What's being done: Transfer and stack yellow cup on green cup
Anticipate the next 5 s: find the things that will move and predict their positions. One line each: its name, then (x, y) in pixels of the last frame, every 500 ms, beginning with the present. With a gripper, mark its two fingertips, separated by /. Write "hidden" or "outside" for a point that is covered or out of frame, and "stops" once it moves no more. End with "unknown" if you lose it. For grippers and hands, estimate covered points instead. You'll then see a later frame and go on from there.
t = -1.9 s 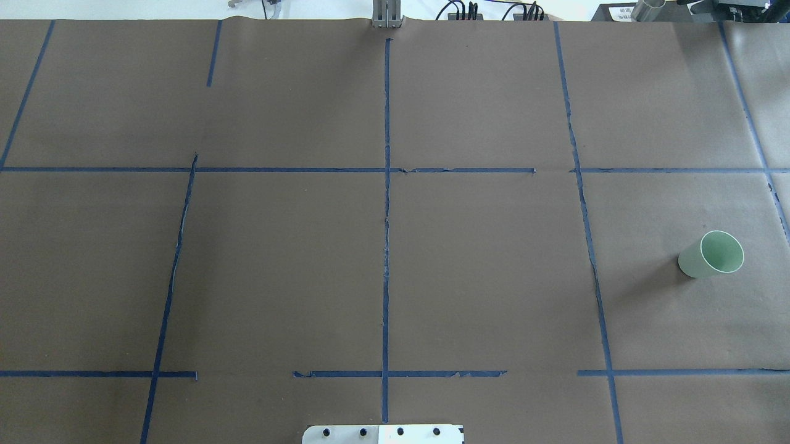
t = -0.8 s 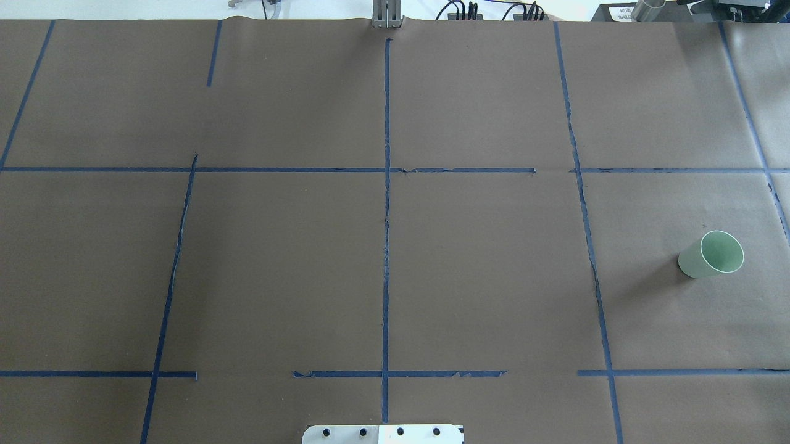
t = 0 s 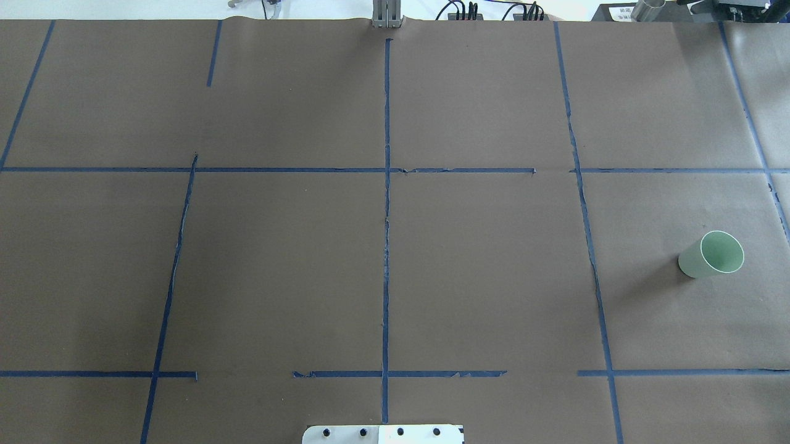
robot's left gripper: outside outside/(51, 220) (8, 260)/(61, 232) outside/(11, 257) outside outside outside outside outside outside outside

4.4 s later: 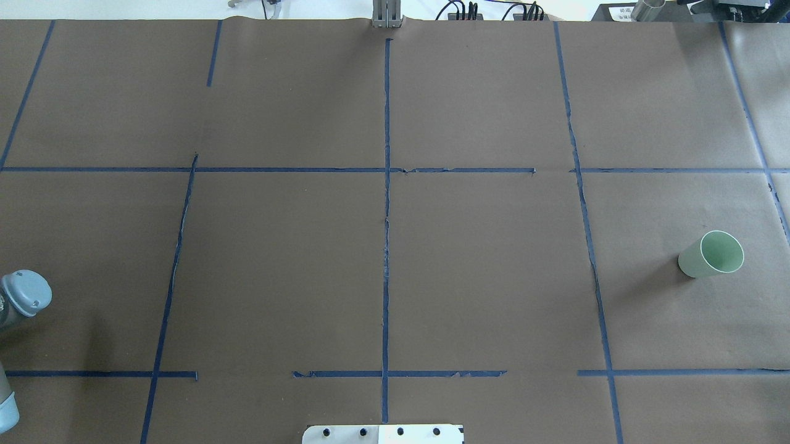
yellow cup: hidden hidden hidden hidden hidden (1, 95) (110, 93) (216, 102) (284, 145) (327, 187) (341, 212)
robot's left gripper: outside outside outside outside outside outside/(26, 95) (103, 79)/(138, 82) (218, 97)/(244, 111) (301, 141)/(320, 162) (330, 183)/(345, 209) (341, 200)/(355, 228)
robot's right gripper: outside outside outside outside outside outside outside (686, 194)/(718, 175) (535, 182)/(575, 177) (417, 201)/(466, 204) (361, 187)/(412, 196)

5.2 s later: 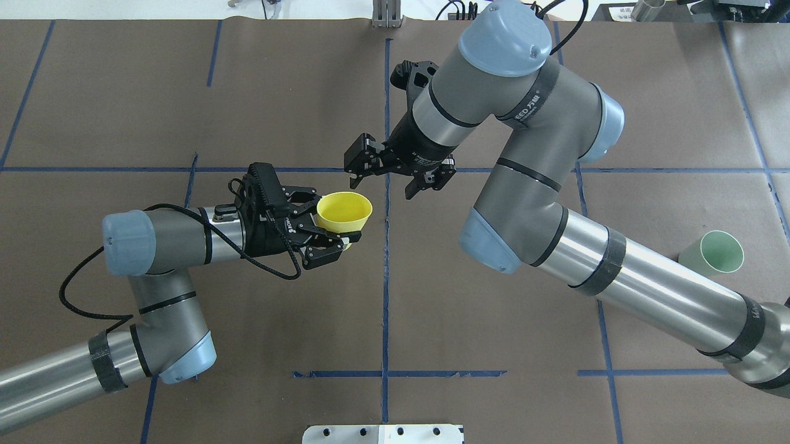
yellow cup: (344, 217) (349, 224) (350, 223) (355, 216) (370, 205) (448, 193) (575, 193) (682, 204) (707, 222) (732, 241) (732, 245)
robot's right gripper: (352, 187)/(403, 196) (341, 215)/(392, 222) (347, 226)/(391, 231) (368, 230)/(376, 231) (380, 219)/(382, 220) (451, 198)/(453, 199) (587, 191)/(589, 193) (726, 225)/(728, 226) (765, 248)/(767, 249) (757, 251)/(760, 252) (755, 254)/(760, 256)

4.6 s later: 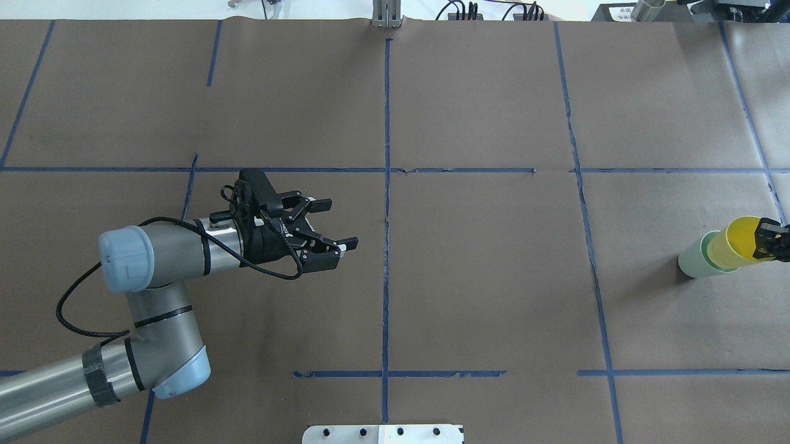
robot's left gripper: (332, 206)/(355, 242) (332, 207)/(356, 243) (332, 217)/(357, 248) (286, 207)/(317, 229) (196, 158)/(234, 170) (69, 111)/(110, 126) outside outside outside outside outside
robot's right gripper: (757, 252)/(759, 253) (755, 254)/(760, 256) (741, 239)/(784, 259) (785, 221)/outside outside outside outside outside outside outside outside

